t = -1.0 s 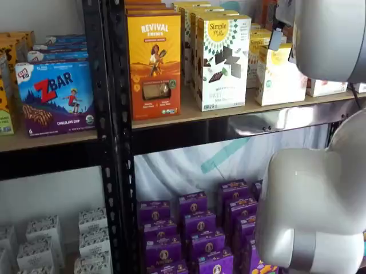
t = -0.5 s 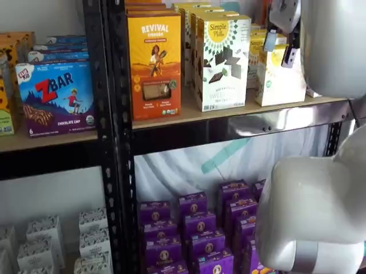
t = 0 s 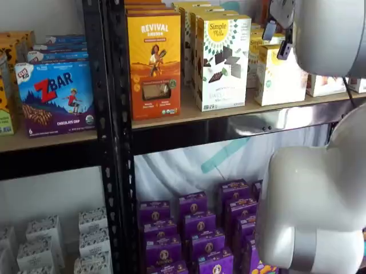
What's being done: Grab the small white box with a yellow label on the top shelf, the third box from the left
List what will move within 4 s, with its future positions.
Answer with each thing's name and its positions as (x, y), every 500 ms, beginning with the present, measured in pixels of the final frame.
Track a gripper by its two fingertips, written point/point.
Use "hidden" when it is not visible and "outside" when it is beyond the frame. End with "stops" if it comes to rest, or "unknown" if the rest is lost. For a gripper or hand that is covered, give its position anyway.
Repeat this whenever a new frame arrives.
small white box with yellow label: (281, 75) (281, 75) (281, 75) (281, 75) (282, 75) (282, 74) (282, 74) (285, 72) (292, 72)
robot gripper: (266, 39)/(282, 59) (271, 46)/(287, 65) (273, 49)/(288, 68) (274, 52)/(289, 71) (276, 52)/(287, 70) (277, 51)/(286, 69) (278, 51)/(285, 68) (280, 47)/(287, 65) (286, 46)/(295, 65)

